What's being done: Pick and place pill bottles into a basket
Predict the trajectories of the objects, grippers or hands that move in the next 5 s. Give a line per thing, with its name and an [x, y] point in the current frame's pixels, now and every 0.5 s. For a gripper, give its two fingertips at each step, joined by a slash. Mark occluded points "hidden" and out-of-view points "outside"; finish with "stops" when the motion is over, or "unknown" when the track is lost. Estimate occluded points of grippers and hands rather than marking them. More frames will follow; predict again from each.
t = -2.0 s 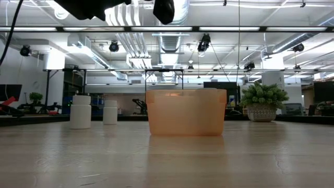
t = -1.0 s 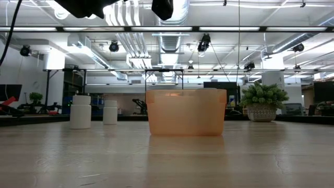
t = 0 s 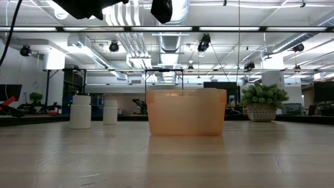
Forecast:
white pill bottle: hidden hidden hidden hidden hidden [178, 1] [186, 17] [189, 42] [181, 62] [175, 87] [175, 96]
robot's right gripper: outside outside outside outside outside outside [191, 8]/[189, 14] [194, 36]/[191, 42] [183, 51]/[179, 55] [179, 79]/[173, 81] [178, 85]/[172, 86]

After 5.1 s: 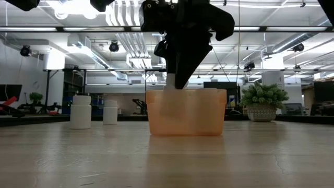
white pill bottle: [175, 97] [172, 104] [171, 110] stops
robot's right gripper: [179, 86]/[172, 88] [175, 95]/[169, 96] [175, 102]/[168, 102] [178, 104]/[168, 104] [163, 80]/[156, 84] [152, 59]/[150, 67] [144, 39]/[141, 49] [174, 15]/[166, 28] outside outside outside

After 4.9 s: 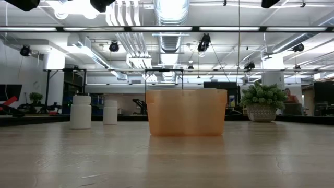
robot's left gripper: outside outside outside outside outside outside outside outside [132, 7]/outside [117, 33]/[111, 26] [110, 47]/[111, 41]
robot's right gripper: outside outside outside outside/[270, 5] [276, 24]/[263, 29] [266, 52]/[257, 52] [266, 56]/[257, 54] stops

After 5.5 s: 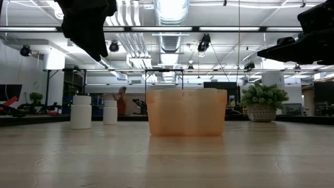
robot's left gripper: [99, 56]/[104, 52] [94, 60]/[102, 56] [84, 65]/[91, 63] [80, 68]/[88, 67] [76, 78]/[83, 78] [79, 84]/[88, 84] [79, 87]/[88, 86] [79, 94]/[88, 94] [79, 95]/[88, 95] [80, 100]/[88, 100] [80, 100]/[88, 100]

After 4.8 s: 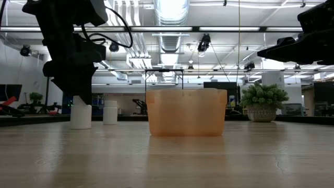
white pill bottle: [81, 112] [90, 104] [98, 96] [114, 90] [133, 84] [140, 78] [155, 70] [167, 74] [171, 81] [171, 89] [171, 101]
robot's left gripper: [80, 100]/[88, 100] [81, 100]/[87, 100] [93, 90]/[97, 89] [116, 69]/[119, 66] [140, 72]/[142, 71] [138, 65]/[140, 64] [153, 47]/[154, 45] [167, 60]/[169, 61] [171, 63]/[173, 62] [171, 69]/[173, 68] [171, 82]/[174, 82]

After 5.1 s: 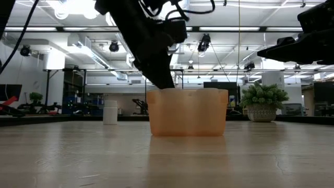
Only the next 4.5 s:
white pill bottle: [171, 103] [171, 107] [172, 111] stops
robot's left gripper: [172, 88]/[175, 88] [174, 91]/[177, 92] [173, 92]/[177, 93] [174, 74]/[178, 71] [156, 45]/[158, 43] [137, 46]/[141, 46] [133, 48]/[138, 49] [126, 55]/[131, 58] [122, 60]/[128, 63] [121, 60]/[128, 64]

